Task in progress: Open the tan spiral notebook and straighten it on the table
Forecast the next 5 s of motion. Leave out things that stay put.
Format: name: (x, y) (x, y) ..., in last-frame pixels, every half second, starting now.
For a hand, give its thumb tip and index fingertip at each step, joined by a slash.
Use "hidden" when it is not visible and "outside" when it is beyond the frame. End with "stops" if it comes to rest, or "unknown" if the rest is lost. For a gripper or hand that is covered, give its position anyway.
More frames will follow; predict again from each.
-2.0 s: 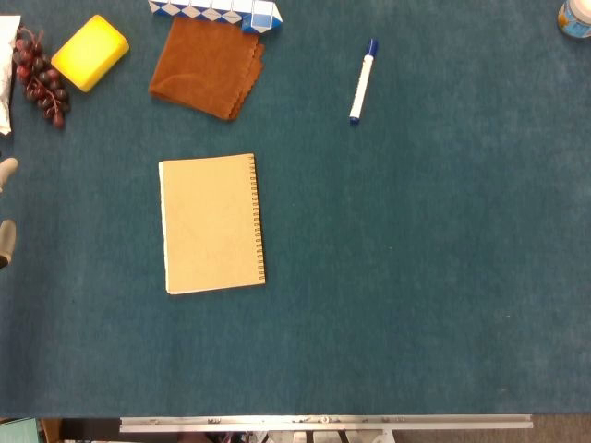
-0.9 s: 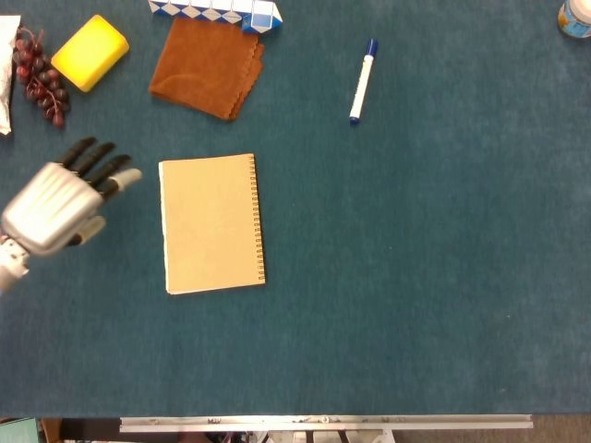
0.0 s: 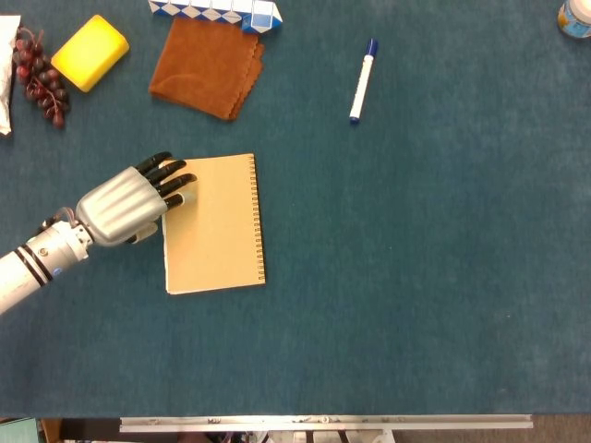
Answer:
tan spiral notebook: (212, 224) (212, 224) (212, 224) (212, 224) (231, 224) (250, 223) (264, 224) (268, 228) (273, 226) (282, 228) (292, 226)
left robot hand: (155, 225)/(192, 197) (156, 223)/(191, 194) (158, 222)/(193, 192) (165, 224)/(198, 195) (184, 225)/(212, 196) (206, 227)/(227, 198) (230, 234)/(245, 218) (244, 239)/(243, 232) (262, 226)/(248, 223) (278, 229)/(260, 229) (304, 224)/(288, 224)

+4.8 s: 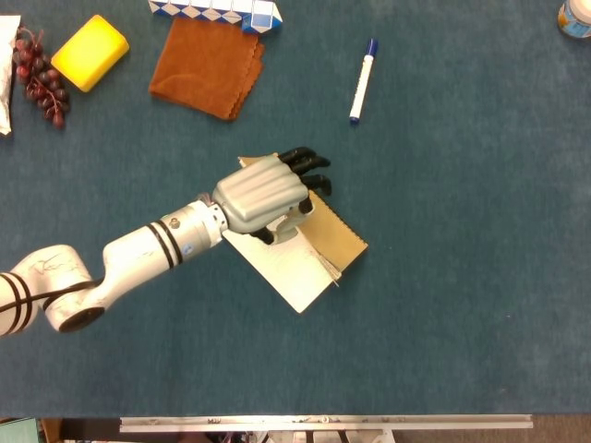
tan spiral notebook: (290, 229) (297, 221) (304, 212) (314, 202) (322, 199) stops
left robot hand: (296, 231)/(279, 231) (319, 210)/(306, 210) (343, 193)/(334, 193) (369, 196)/(361, 196) (378, 203)/(370, 203) (333, 201)/(327, 200) (265, 184)/(257, 183) (218, 179)/(209, 180) (189, 180)/(180, 182) (122, 191)/(112, 196) (54, 214)/(44, 221)

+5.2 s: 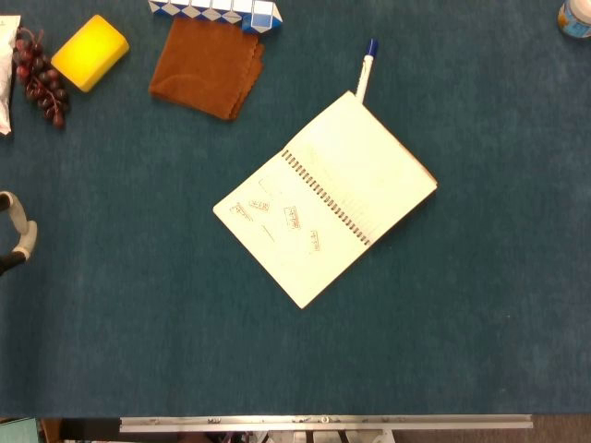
tan spiral notebook: (325, 198) (325, 198) (325, 198) (325, 198) (325, 198) (325, 198) (311, 197) (272, 191) stops
left robot hand: (34, 222)/(24, 231) (41, 221)/(30, 229) (57, 220)/(48, 228) (46, 220)/(36, 228) (29, 228)/(18, 237) (21, 232)/(11, 241) (9, 234)/(1, 243) outside outside (6, 215)/(0, 223) (10, 209)/(2, 220)
right robot hand: outside outside outside (533, 230)/(505, 169) (434, 224)/(385, 172) (400, 233)/(344, 191) (351, 244)/(292, 212) (290, 250)/(229, 218) (319, 251)/(256, 210) (464, 194)/(428, 126) outside

